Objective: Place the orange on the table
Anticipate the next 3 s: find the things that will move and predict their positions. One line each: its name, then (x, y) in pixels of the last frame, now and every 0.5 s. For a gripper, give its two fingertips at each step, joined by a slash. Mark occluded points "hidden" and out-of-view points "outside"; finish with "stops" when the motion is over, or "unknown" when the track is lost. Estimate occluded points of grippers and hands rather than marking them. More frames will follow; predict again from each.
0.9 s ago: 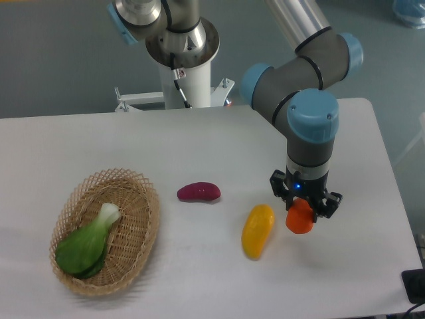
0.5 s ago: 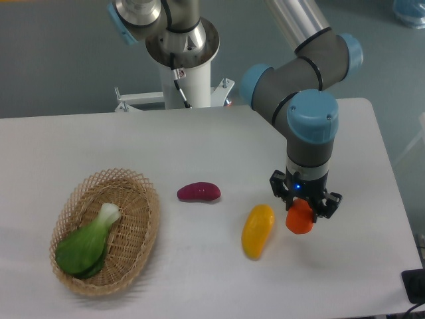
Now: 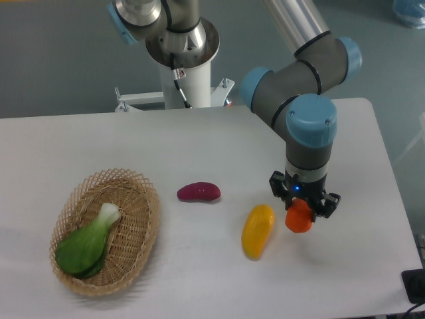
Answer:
orange: (299, 217) (284, 199) (256, 185) (240, 185) (222, 173) stops
gripper: (313, 218)/(291, 208) (296, 200)/(276, 191) (268, 185)/(250, 175) (255, 185)/(230, 168) (271, 186)/(240, 170) (311, 194)/(273, 180) (323, 206)/(284, 189)

